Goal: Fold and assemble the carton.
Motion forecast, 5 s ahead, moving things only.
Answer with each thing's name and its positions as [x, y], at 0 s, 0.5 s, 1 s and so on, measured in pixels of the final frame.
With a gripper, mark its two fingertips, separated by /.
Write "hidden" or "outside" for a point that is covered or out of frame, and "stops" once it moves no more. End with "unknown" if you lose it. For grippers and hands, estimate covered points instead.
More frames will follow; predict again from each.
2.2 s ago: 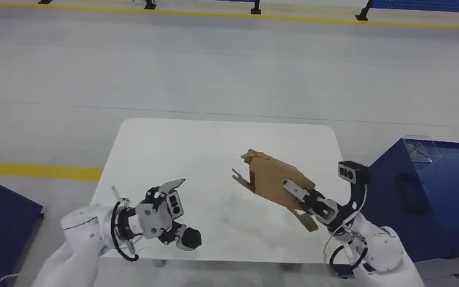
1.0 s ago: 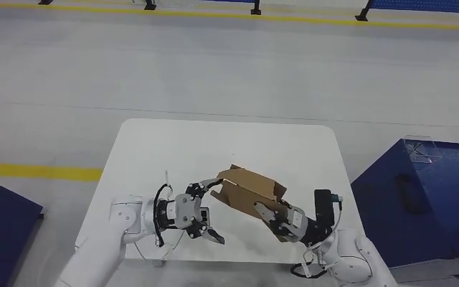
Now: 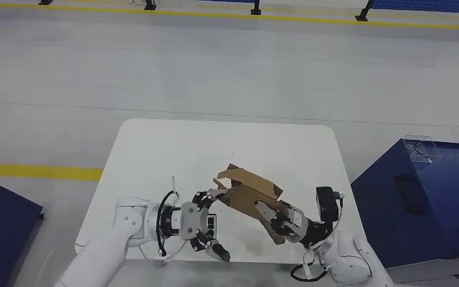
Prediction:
brown cardboard carton: [252, 196] [269, 183] [268, 187] [263, 190] [257, 194] [254, 194] [255, 193] [265, 181] [269, 169] [259, 188] [254, 203]
robot's left gripper: [232, 258]/[231, 187] [229, 246]/[215, 184] [234, 235]/[223, 188] [241, 241]/[235, 189] [243, 245]/[241, 189] [242, 245]/[241, 189] [237, 232]/[224, 177] [217, 218]/[183, 166] [219, 219]/[191, 169] [208, 216]/[204, 177] [213, 219]/[211, 183]
robot's right gripper: [254, 203]/[254, 203] [282, 179]/[281, 179] [280, 181]/[280, 181] [270, 186]/[270, 187] [264, 188]/[264, 188] [260, 190]/[260, 190] [266, 185]/[265, 186] [278, 178]/[277, 178] [289, 157]/[288, 157] [276, 178]/[276, 178] [268, 191]/[267, 191]

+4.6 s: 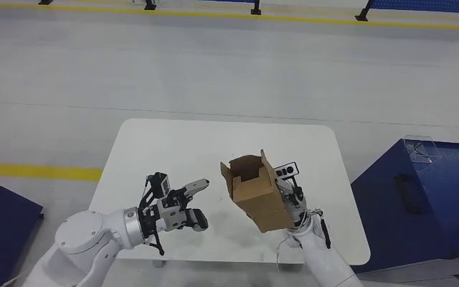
brown cardboard carton: [258, 192] [253, 206] [250, 210] [247, 210] [247, 209] [247, 207] [246, 207] [245, 210] [244, 216] [243, 219] [242, 221]
robot's left gripper: [209, 218]/[206, 179] [214, 220]/[213, 184] [218, 224]/[220, 188] [215, 225]/[214, 189] [209, 218]/[209, 177] [213, 226]/[213, 185] [217, 231]/[221, 191] [218, 229]/[218, 187] [218, 235]/[218, 198] [220, 236]/[224, 202] [218, 240]/[226, 205]
robot's right gripper: [276, 179]/[275, 180] [266, 192]/[266, 192] [262, 194]/[261, 195] [260, 196]/[260, 196] [259, 205]/[259, 205] [260, 198]/[260, 199] [259, 195]/[258, 196] [261, 194]/[260, 194] [253, 212]/[252, 212] [252, 215]/[251, 215] [251, 217]/[250, 217]

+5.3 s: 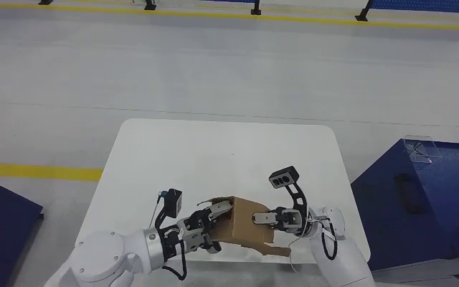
brown cardboard carton: [242, 223] [250, 215] [252, 222] [254, 230] [256, 237] [258, 239] [258, 238] [257, 224] [256, 205] [253, 208] [250, 209]
robot's left gripper: [221, 239]/[230, 201] [218, 228]/[219, 193] [192, 212]/[194, 177] [212, 242]/[223, 212] [216, 257]/[234, 226] [219, 259]/[240, 227] [212, 261]/[231, 229] [212, 256]/[228, 224] [206, 265]/[218, 225] stops
robot's right gripper: [252, 219]/[252, 219] [262, 205]/[262, 205] [266, 207]/[265, 208] [261, 215]/[260, 216] [258, 218]/[257, 219] [257, 223]/[257, 223] [260, 219]/[260, 220] [262, 197]/[261, 197] [256, 175]/[256, 175] [261, 199]/[260, 200] [256, 211]/[256, 211]

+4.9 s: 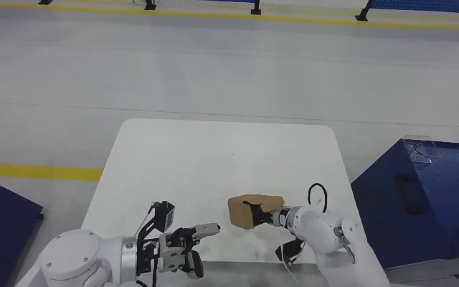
brown cardboard carton: [252, 210] [244, 206] stops
robot's left gripper: [206, 265]/[218, 225] [206, 265]/[218, 224] [206, 265]/[218, 224] [206, 265]/[218, 224] [206, 265]/[218, 224] [197, 258]/[220, 223] [192, 217]/[228, 197] [209, 209]/[246, 191] [201, 217]/[235, 193] [195, 229]/[228, 199] [201, 227]/[233, 197]
robot's right gripper: [259, 209]/[259, 209] [255, 212]/[247, 212] [267, 183]/[260, 188] [283, 155]/[283, 156] [291, 146]/[275, 165] [303, 139]/[278, 168] [279, 173]/[293, 190] [272, 186]/[294, 197] [257, 200]/[284, 205] [249, 205]/[277, 208] [248, 204]/[277, 207]

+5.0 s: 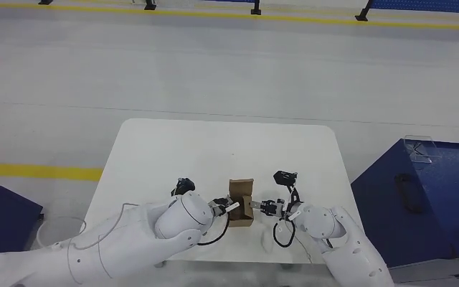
robot's left gripper: [201, 227]/[233, 197] [200, 233]/[231, 202] [200, 235]/[230, 205] [204, 232]/[235, 203] [206, 230]/[236, 202] [206, 231]/[236, 203] [206, 218]/[241, 196] [217, 190]/[251, 180] [214, 183]/[246, 190] [224, 185]/[244, 189] [234, 188]/[239, 189]
robot's right gripper: [248, 204]/[277, 207] [248, 204]/[276, 207] [248, 205]/[276, 208] [248, 207]/[276, 209] [243, 208]/[273, 207] [241, 209]/[271, 209] [246, 204]/[273, 208] [257, 198]/[280, 205] [261, 199]/[283, 207] stops

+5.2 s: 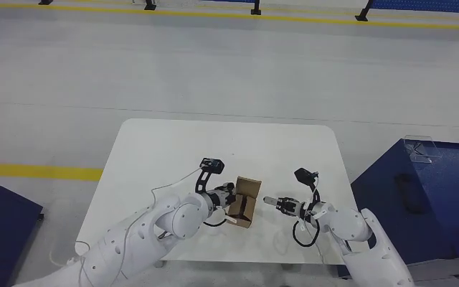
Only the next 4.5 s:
brown cardboard carton: [243, 204] [243, 204] [243, 204] [243, 204] [243, 204] [243, 203] [245, 198] [246, 194] [245, 190] [238, 192]
robot's left gripper: [236, 190]/[236, 190] [219, 185]/[243, 187] [218, 187]/[251, 199] [214, 168]/[244, 186] [227, 168]/[250, 194] [237, 172]/[252, 190] [242, 178]/[247, 185] [241, 182]/[241, 183] [237, 172]/[238, 172] [226, 176]/[227, 177]
robot's right gripper: [263, 199]/[287, 206] [264, 198]/[287, 206] [262, 198]/[284, 204] [268, 192]/[288, 200] [283, 184]/[301, 196] [283, 186]/[301, 197] [282, 186]/[300, 197] [281, 184]/[299, 196] [284, 180]/[301, 193] [276, 185]/[297, 195]

